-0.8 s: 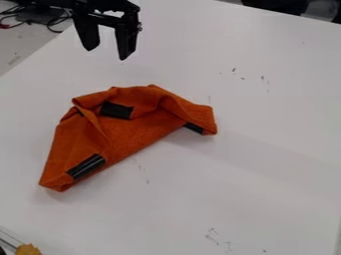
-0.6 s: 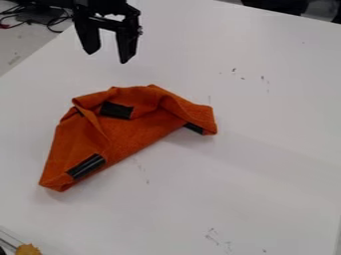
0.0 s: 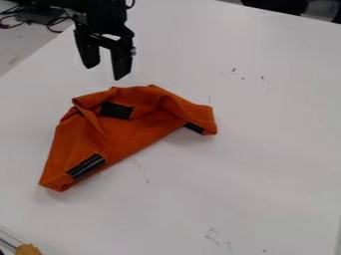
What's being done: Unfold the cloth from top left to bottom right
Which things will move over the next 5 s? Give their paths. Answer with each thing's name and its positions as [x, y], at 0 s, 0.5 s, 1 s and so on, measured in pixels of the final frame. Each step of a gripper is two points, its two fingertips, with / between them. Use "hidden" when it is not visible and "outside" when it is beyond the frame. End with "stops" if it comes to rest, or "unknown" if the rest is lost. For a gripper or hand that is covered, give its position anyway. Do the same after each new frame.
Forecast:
orange cloth with black tape: [116, 129] [116, 129] [116, 129] [116, 130] [116, 132] [116, 134] [117, 138] [120, 145] [132, 159] [143, 167] [144, 171]
black robot gripper: [92, 67]/[118, 79] [78, 83]/[106, 92] [73, 95]/[96, 102] [78, 102]/[91, 106] [82, 106]/[87, 109] [95, 104]/[102, 107] [116, 111]/[123, 114] [149, 136]/[156, 140] [190, 181]/[198, 186] [201, 211]/[209, 217] [198, 226]/[206, 233]

